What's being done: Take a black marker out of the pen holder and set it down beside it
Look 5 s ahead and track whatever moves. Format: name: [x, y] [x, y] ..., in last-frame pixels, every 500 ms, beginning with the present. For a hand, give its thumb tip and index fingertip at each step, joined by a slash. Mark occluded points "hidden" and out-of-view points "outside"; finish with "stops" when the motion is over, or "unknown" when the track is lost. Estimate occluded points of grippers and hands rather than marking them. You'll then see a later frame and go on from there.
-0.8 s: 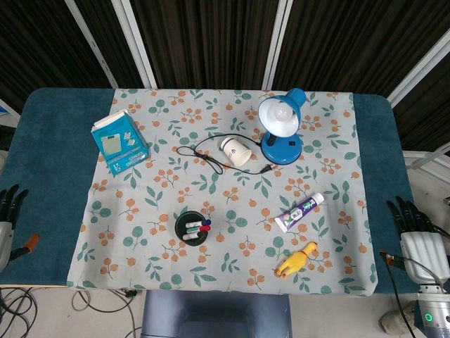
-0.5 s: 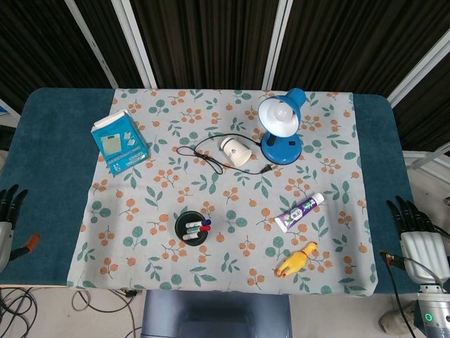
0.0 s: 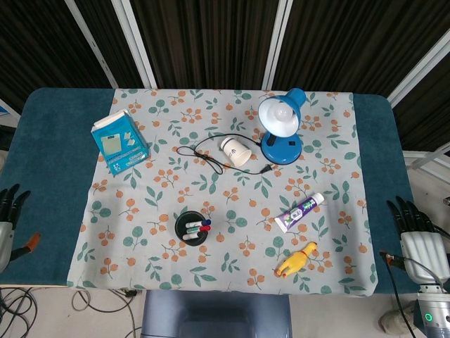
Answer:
left robot hand: [38, 234]/[30, 192] [57, 237]/[54, 199] [109, 241]/[117, 210] [157, 244]/[172, 217] [178, 243]/[191, 216] [188, 247]/[202, 223] [192, 250]/[206, 229] [194, 248]/[204, 233] [194, 245]/[201, 234] stops

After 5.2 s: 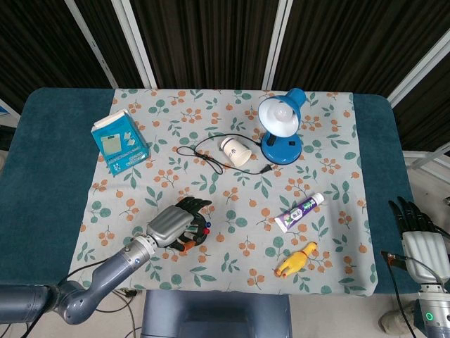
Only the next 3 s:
black-capped white marker: [193, 236] [190, 230] [165, 207] [146, 192] [155, 192] [166, 190] [170, 189]
left robot hand: [195, 243]/[199, 234] [188, 235]/[191, 228] [158, 213]/[162, 204] [139, 197]/[143, 185] [147, 196]/[155, 176] [150, 195]/[160, 165] [115, 211]/[123, 175]

